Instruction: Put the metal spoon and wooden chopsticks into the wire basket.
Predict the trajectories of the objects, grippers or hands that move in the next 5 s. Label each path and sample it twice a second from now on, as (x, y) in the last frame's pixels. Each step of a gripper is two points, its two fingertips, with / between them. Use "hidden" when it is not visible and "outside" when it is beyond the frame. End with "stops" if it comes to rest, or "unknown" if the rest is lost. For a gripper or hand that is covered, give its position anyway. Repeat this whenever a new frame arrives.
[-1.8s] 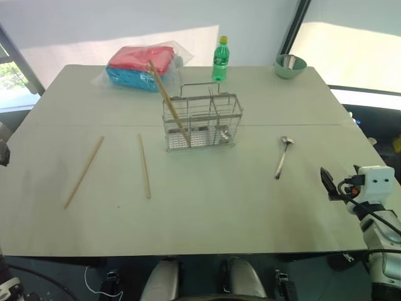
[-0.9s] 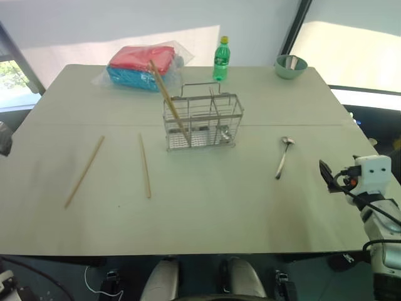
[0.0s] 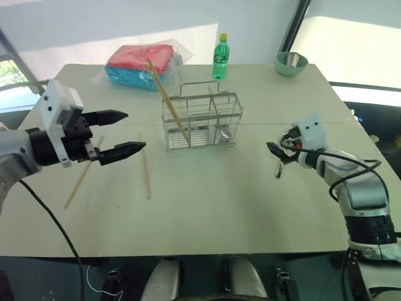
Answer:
metal spoon: (283, 157) (281, 155) (278, 154) (280, 152) (272, 126) (235, 83) (221, 103) (221, 115) (227, 115) (234, 116) (236, 116)
wooden chopstick: (85, 172) (82, 173) (78, 176) (76, 177) (75, 177) (73, 178) (72, 178) (72, 178) (77, 176) (83, 171) (81, 170)
wooden chopstick: (145, 166) (143, 166) (140, 167) (139, 167) (138, 168) (135, 169) (134, 169) (134, 169) (138, 167) (144, 166) (145, 166)
left gripper: (128, 115)/(147, 144) (141, 118)/(156, 150) (151, 126)/(162, 160) (155, 125)/(164, 160) (149, 114)/(161, 148) (142, 102)/(158, 135) (137, 95)/(155, 128) (99, 86)/(125, 107) (98, 125)/(107, 130) (98, 147)/(103, 150) (92, 153)/(94, 156)
right gripper: (266, 142)/(289, 134) (269, 145)/(288, 138) (274, 144)/(284, 141) (279, 141)/(284, 139) (271, 113)/(276, 112) (233, 69)/(238, 69) (208, 63)/(231, 61) (246, 22)/(277, 14) (241, 133)/(252, 102) (243, 166)/(251, 131) (244, 163)/(254, 130)

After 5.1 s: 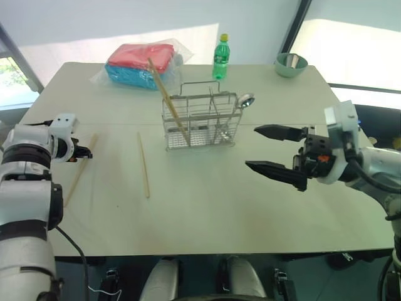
wooden chopstick: (80, 171) (81, 67) (143, 35) (174, 66) (180, 86) (182, 95) (183, 95) (187, 95) stops
wooden chopstick: (145, 166) (145, 166) (145, 166) (145, 166) (145, 166) (145, 166) (146, 165) (145, 148) (124, 71) (130, 16) (150, 44)
left gripper: (90, 154)/(92, 156) (67, 40)/(72, 42) outside (176, 54)/(182, 55) (115, 38)/(138, 39) (114, 83)/(125, 86) (144, 129)/(151, 135) (148, 135)/(152, 137) outside outside outside
right gripper: (244, 162)/(254, 129) (248, 163)/(257, 132) (249, 167)/(259, 136) (252, 161)/(265, 132) (251, 157)/(265, 128) (247, 158)/(260, 129) (243, 160)/(256, 131) (241, 162)/(255, 133) (242, 159)/(255, 131) (242, 157)/(255, 130) (245, 157)/(259, 130)

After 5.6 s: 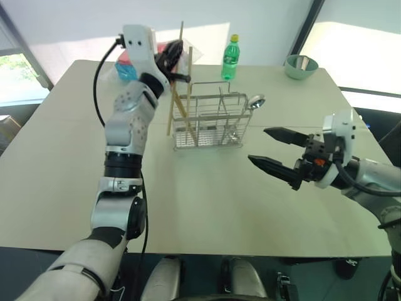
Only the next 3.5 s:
wooden chopstick: (175, 78) (172, 88) (160, 60) (156, 26) (178, 48) (181, 70) (183, 92) (184, 101)
left gripper: (177, 41)/(182, 41) (174, 52)/(179, 52) (163, 31)/(168, 31) outside (177, 1)/(185, 1) (172, 9)/(191, 9) (168, 16)/(196, 16) (158, 16)/(189, 16)
right gripper: (247, 156)/(263, 130) (243, 159)/(258, 131) (238, 161)/(253, 132) stops

